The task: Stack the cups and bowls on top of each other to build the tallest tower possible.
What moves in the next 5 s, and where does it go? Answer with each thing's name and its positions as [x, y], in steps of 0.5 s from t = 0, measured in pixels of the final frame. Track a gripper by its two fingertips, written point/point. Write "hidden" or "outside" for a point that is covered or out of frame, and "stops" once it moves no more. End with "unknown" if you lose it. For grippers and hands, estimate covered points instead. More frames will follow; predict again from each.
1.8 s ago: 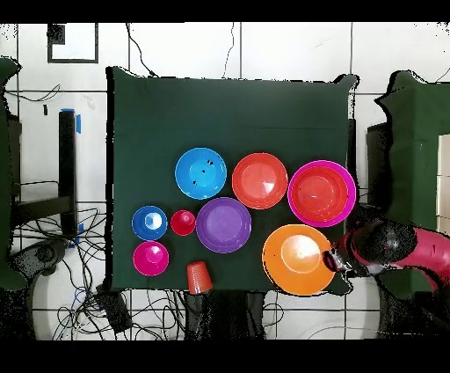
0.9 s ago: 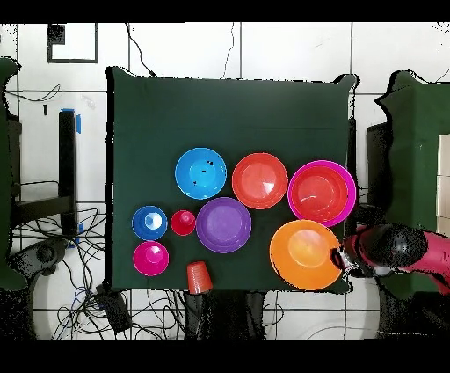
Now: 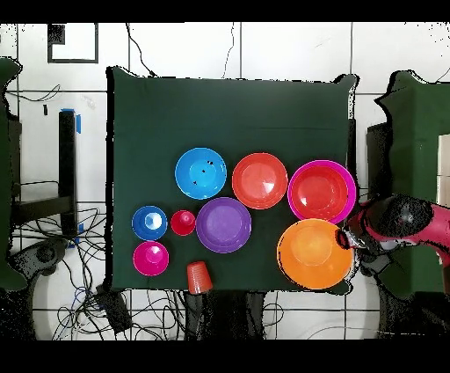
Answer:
large orange bowl: [314, 253] [316, 250] [318, 239] [323, 229] [329, 225] [334, 216] [329, 211] [316, 211] [311, 212] stops
large magenta bowl: [321, 194] [322, 192] [322, 191] [322, 191] [322, 191] [322, 191] [322, 191] [321, 198] [317, 204] stops
gripper: [342, 242]/[342, 242] [345, 239]/[345, 239] [349, 235]/[349, 235] [358, 232]/[358, 232] [364, 227]/[364, 227] [370, 217]/[370, 217] [363, 209]/[363, 209] [347, 209]/[347, 209] [340, 210]/[340, 210] [336, 209]/[336, 209] [336, 201]/[336, 201]

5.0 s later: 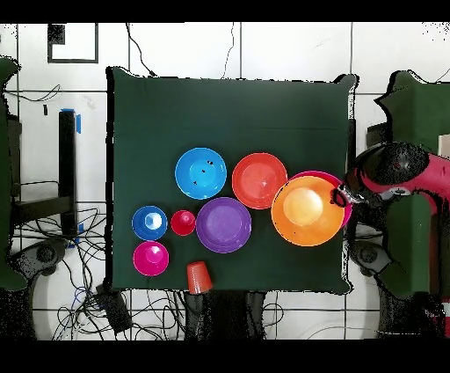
large orange bowl: [308, 211] [309, 210] [316, 205] [321, 195] stops
large magenta bowl: [318, 203] [319, 202] [319, 197] [319, 194] stops
gripper: [336, 201]/[336, 201] [336, 199]/[336, 199] [341, 192]/[341, 192] [352, 185]/[352, 185] [356, 183]/[358, 182] [356, 189]/[368, 182] [355, 190]/[367, 183] [352, 193]/[363, 186] [345, 207]/[356, 199] [339, 220]/[350, 212] [329, 222]/[339, 214]

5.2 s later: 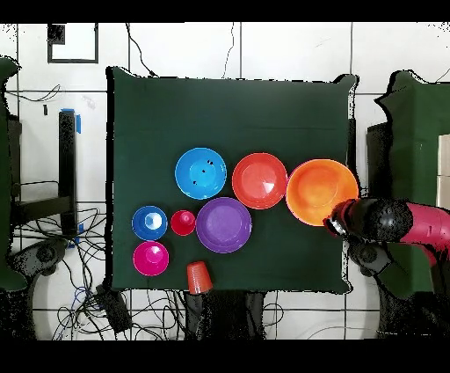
gripper: [331, 219]/[334, 216] [330, 211]/[330, 211] [331, 203]/[331, 203] [337, 196]/[337, 196] [345, 194]/[345, 194] [342, 192]/[342, 192] [323, 195]/[323, 195] [304, 198]/[304, 198] stops

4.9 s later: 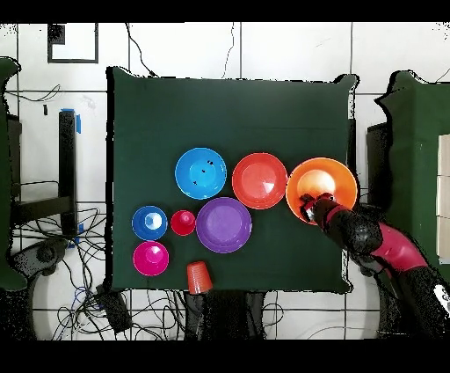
gripper: [304, 197]/[304, 197] [313, 203]/[313, 203] [328, 208]/[328, 208] [331, 209]/[331, 209] [335, 210]/[335, 210] [348, 209]/[348, 209] [356, 219]/[356, 219] [341, 247]/[341, 247] [318, 269]/[318, 269] [307, 269]/[307, 269] [304, 262]/[304, 262]

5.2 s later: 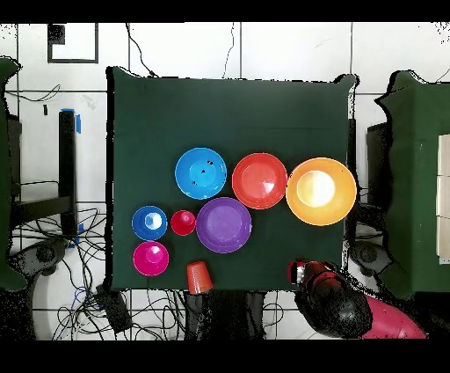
gripper: [303, 260]/[303, 260] [298, 257]/[298, 257] [288, 261]/[288, 261] [280, 264]/[280, 264] [273, 260]/[273, 260] [271, 257]/[271, 257] [266, 263]/[266, 263] [275, 255]/[276, 255] [278, 235]/[292, 236] [277, 231]/[290, 233] [261, 243]/[272, 247]

